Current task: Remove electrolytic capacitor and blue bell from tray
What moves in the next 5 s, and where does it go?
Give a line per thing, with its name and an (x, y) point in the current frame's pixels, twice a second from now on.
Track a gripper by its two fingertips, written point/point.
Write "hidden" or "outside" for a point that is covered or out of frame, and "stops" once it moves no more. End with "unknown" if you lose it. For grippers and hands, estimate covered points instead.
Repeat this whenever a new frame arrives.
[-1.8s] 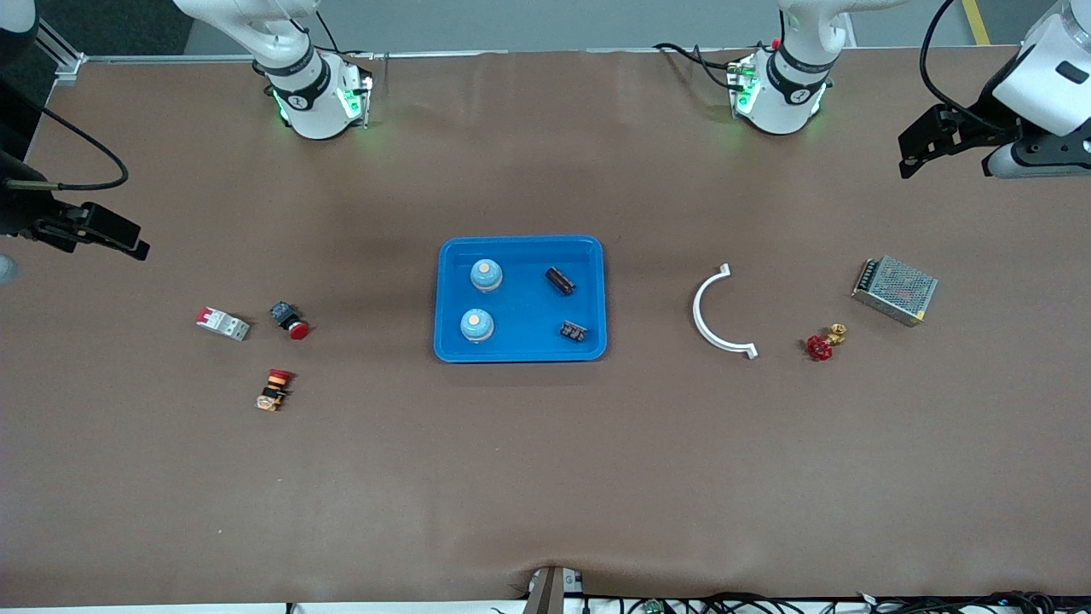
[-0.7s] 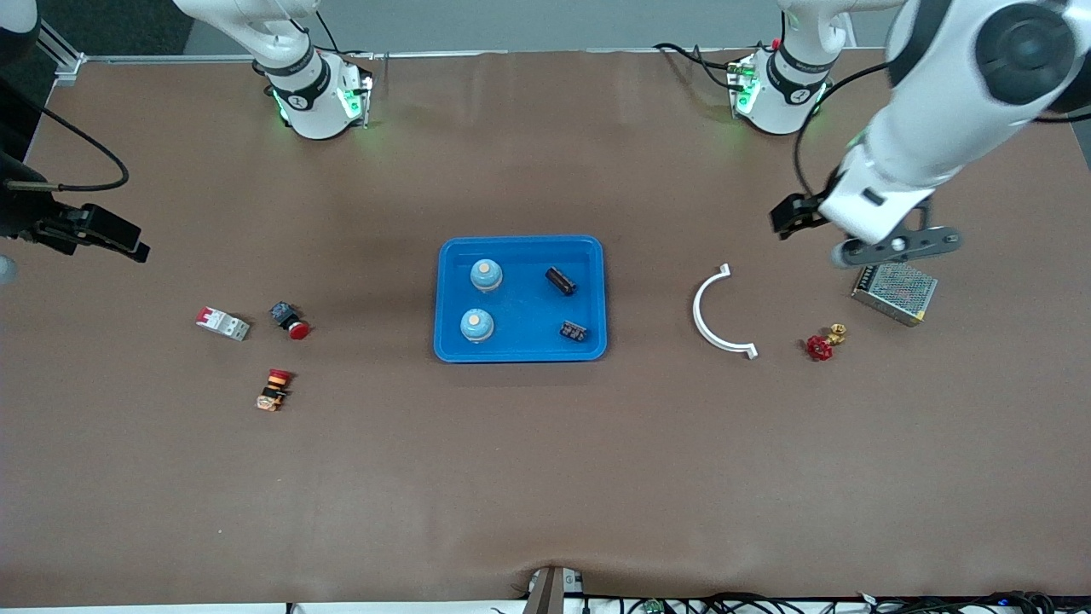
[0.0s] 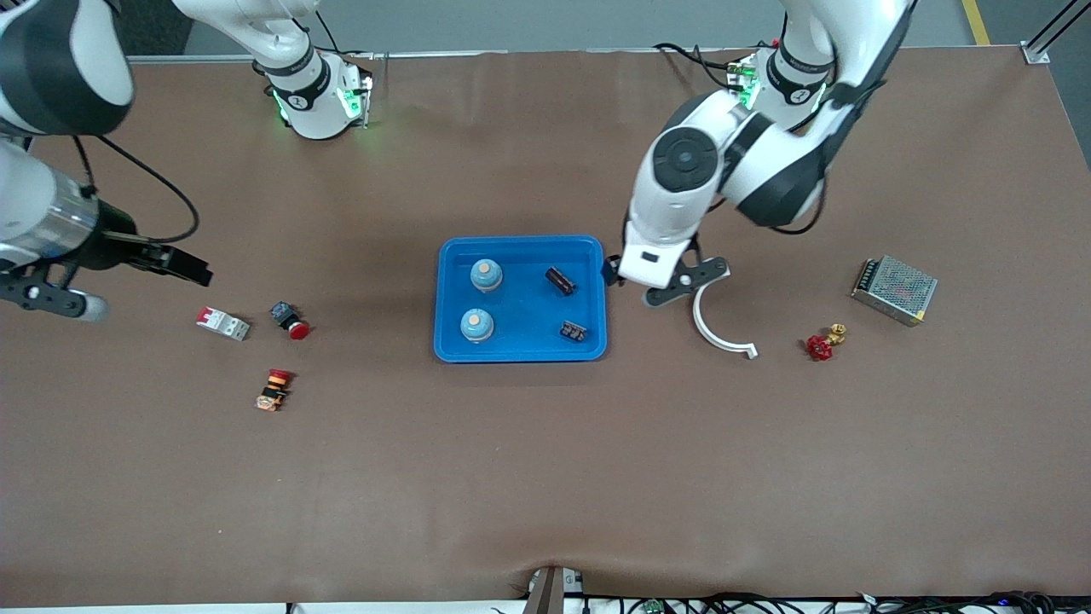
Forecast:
dark cylindrical capacitor: (559, 280) (559, 280) hidden hidden hidden hidden hidden hidden (772, 305) (772, 305) hidden
robot's left gripper: (622, 280)/(669, 259) (568, 289)/(605, 267) (547, 284)/(574, 265) (548, 282)/(569, 267) (563, 303)/(574, 295) (656, 324)/(669, 315) (731, 320)/(744, 312) (763, 309)/(775, 301) (775, 309)/(786, 300) (763, 323)/(793, 300) (722, 336)/(757, 303)
robot's right gripper: (147, 264)/(204, 278) (244, 279)/(294, 298) (313, 282)/(360, 301) (360, 302)/(402, 324) (387, 318)/(426, 339) (416, 315)/(454, 336) (440, 314)/(476, 335) (453, 311)/(488, 332) (455, 312)/(490, 333) stops

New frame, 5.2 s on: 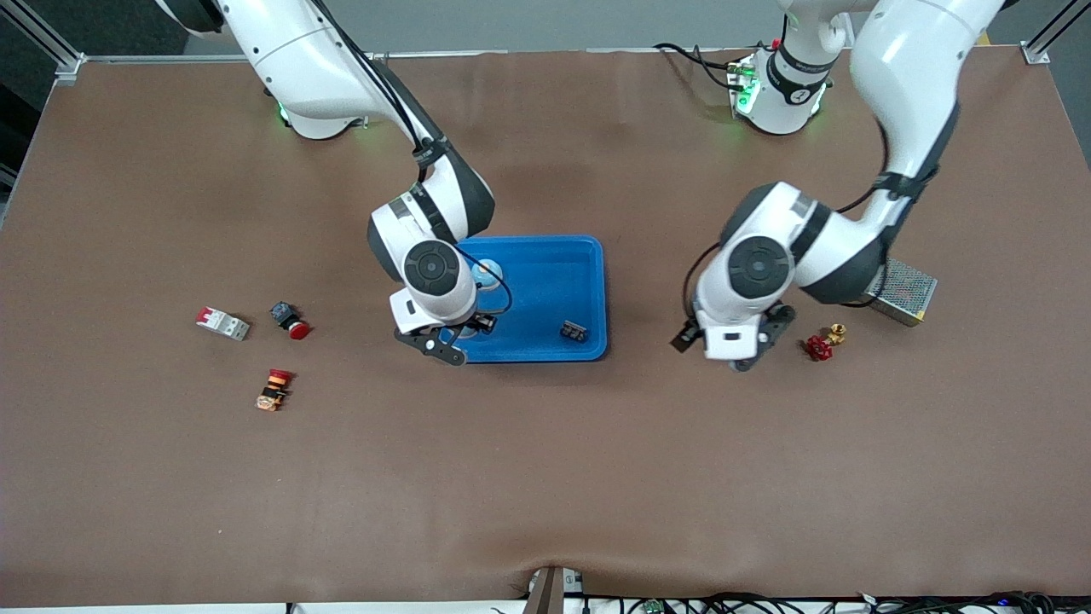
blue bell: (465, 329) hidden hidden hidden (232, 375) (219, 374) (214, 372) (214, 370) (213, 368) (213, 368) hidden
small black capacitor with markings: (575, 331) (575, 331) hidden hidden hidden hidden hidden hidden (757, 404) stops
robot's left gripper: (686, 338)/(718, 302) (596, 335)/(621, 303) (566, 333)/(586, 307) (562, 334)/(576, 313) (563, 339)/(571, 327) (612, 366)/(621, 351) (718, 372)/(728, 359) (752, 399)/(760, 385) (745, 418)/(765, 386) (767, 402)/(802, 364) (838, 357)/(891, 325)
robot's right gripper: (451, 314)/(479, 326) (387, 337)/(418, 339) (311, 360)/(345, 355) (246, 374)/(279, 364) (205, 383)/(237, 370) (194, 382)/(224, 370) (194, 375)/(224, 364) (194, 375)/(224, 364) (192, 377)/(236, 360) (218, 365)/(260, 359) (277, 342)/(320, 347)

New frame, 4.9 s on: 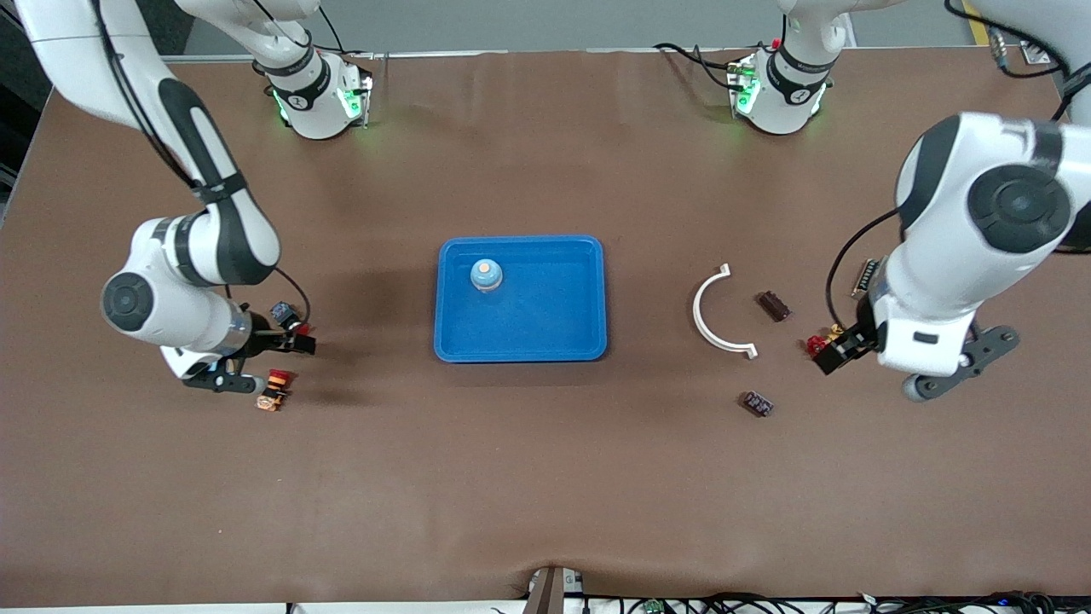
robot's left gripper: (827, 367)/(877, 333) (878, 310)/(938, 283) (925, 238)/(993, 220) (926, 201)/(1000, 193) (938, 196)/(1011, 193) (928, 193)/(1002, 191) (914, 192)/(987, 191) stops
robot's right gripper: (266, 347)/(309, 350) (353, 314)/(394, 327) (420, 283)/(460, 299) (452, 263)/(492, 279) (463, 259)/(502, 274) (467, 261)/(506, 276) (469, 265)/(506, 279) (469, 266)/(505, 280) (476, 269)/(501, 279) (477, 269)/(502, 279) (461, 265)/(488, 275)

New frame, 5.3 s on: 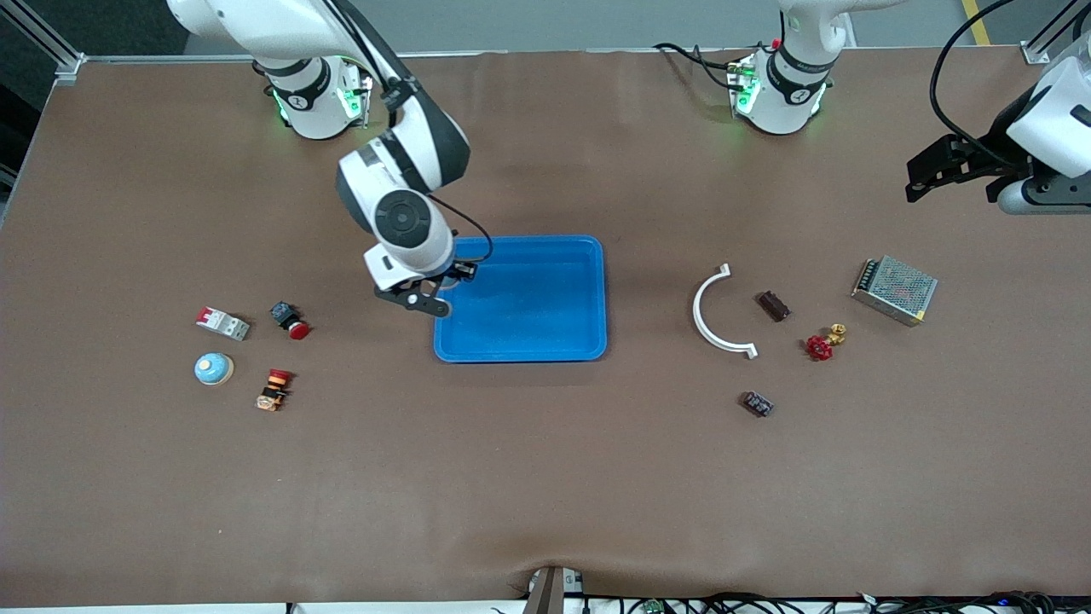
blue bell: (450, 276) (389, 280) (335, 278) (289, 268) (256, 271) (236, 276) (235, 279) (244, 280) stops
robot's right gripper: (431, 265)/(460, 275) (374, 274)/(406, 279) (316, 275)/(348, 274) (270, 265)/(302, 261) (236, 272)/(266, 265) (217, 277)/(247, 270) (220, 284)/(248, 276) stops

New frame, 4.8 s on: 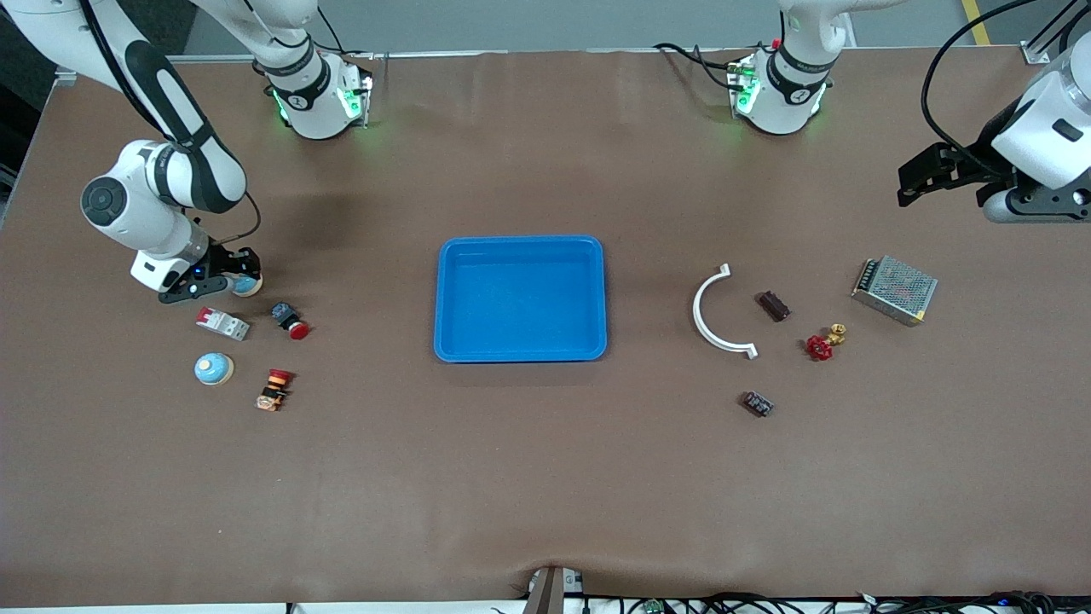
robot's right gripper: (228, 283)/(255, 276) (228, 282)/(254, 275) (217, 284)/(258, 274) (217, 284)/(258, 274) (212, 290)/(253, 280) (212, 299)/(256, 289) (178, 293)/(229, 285) (163, 277)/(218, 275) (121, 253)/(182, 253) (88, 240)/(154, 242) (52, 228)/(121, 233)

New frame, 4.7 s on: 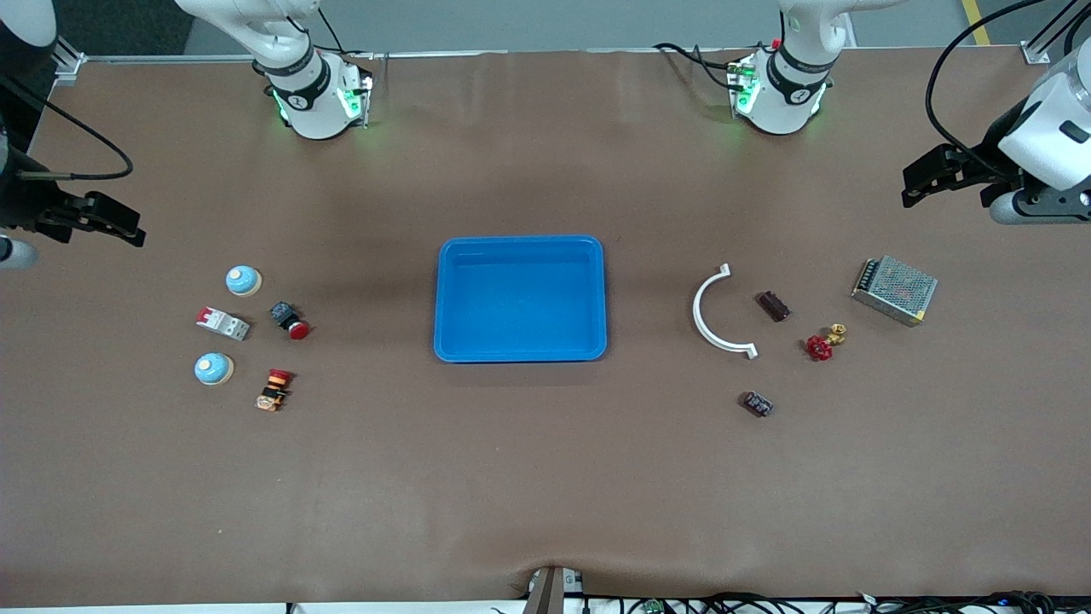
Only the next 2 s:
robot's right gripper: (74, 237)/(142, 241) (41, 225)/(111, 230) (40, 232)/(111, 237) (71, 241)/(141, 241) (88, 253)/(155, 253)

